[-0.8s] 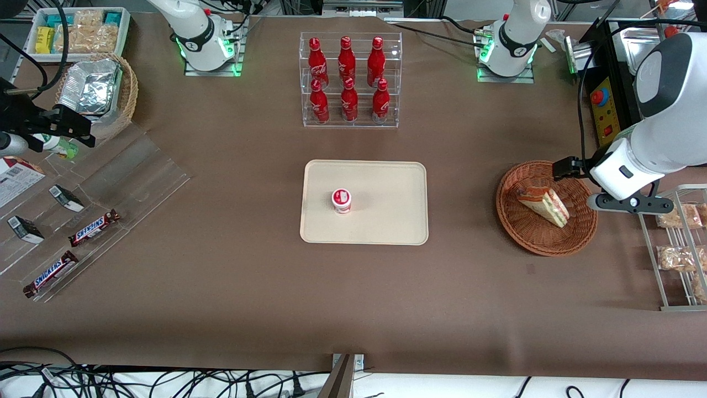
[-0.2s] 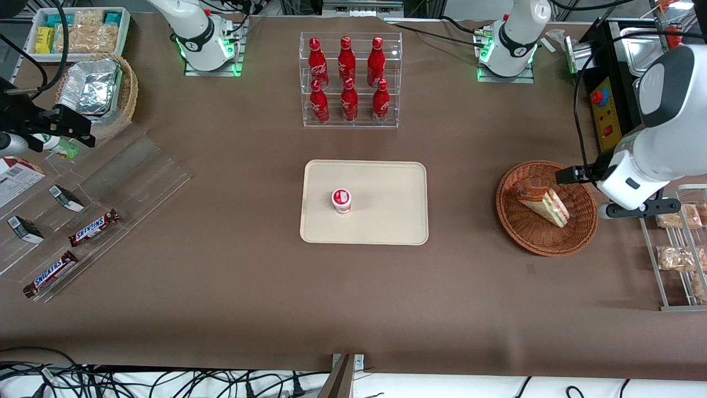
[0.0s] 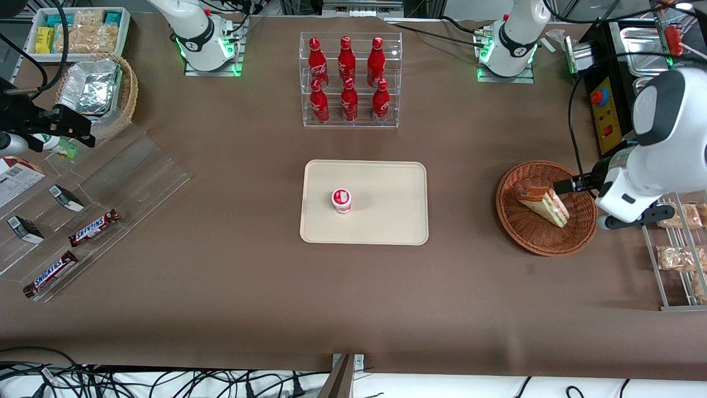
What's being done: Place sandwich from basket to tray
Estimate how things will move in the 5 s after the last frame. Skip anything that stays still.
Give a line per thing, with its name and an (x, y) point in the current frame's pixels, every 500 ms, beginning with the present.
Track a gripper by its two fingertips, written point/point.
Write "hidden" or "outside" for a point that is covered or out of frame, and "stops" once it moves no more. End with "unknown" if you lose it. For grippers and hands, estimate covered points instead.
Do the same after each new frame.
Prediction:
triangular sandwich: (546, 205) (546, 205) (546, 205) (546, 205) (545, 204) (544, 203) (543, 203) (521, 199) (467, 192) (420, 190) (401, 195)
gripper: (558, 187)/(595, 180) (548, 210)/(575, 190) (544, 215)/(563, 191) (538, 208)/(555, 184) (539, 209)/(555, 184) (541, 204)/(548, 192) (542, 199)/(547, 192) (520, 190)/(529, 185) (462, 172)/(472, 169) (413, 172)/(423, 171) (395, 179)/(404, 177)

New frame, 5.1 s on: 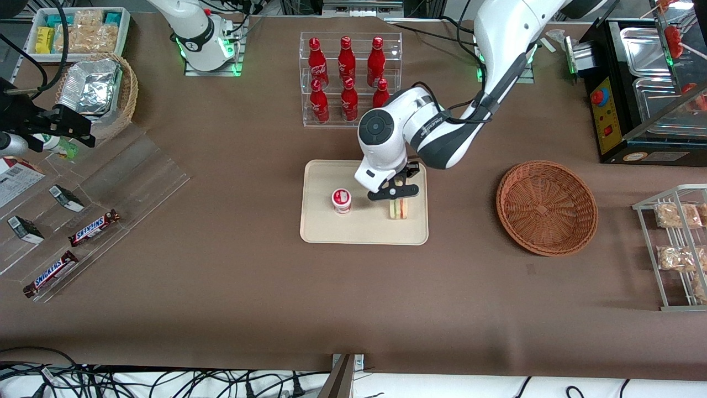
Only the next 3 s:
gripper: (393, 181)/(402, 180) (391, 188)/(399, 186) (389, 189)/(398, 188) (383, 195)/(410, 189) (402, 200)/(434, 189) (435, 197)/(470, 187) (487, 191)/(527, 188)

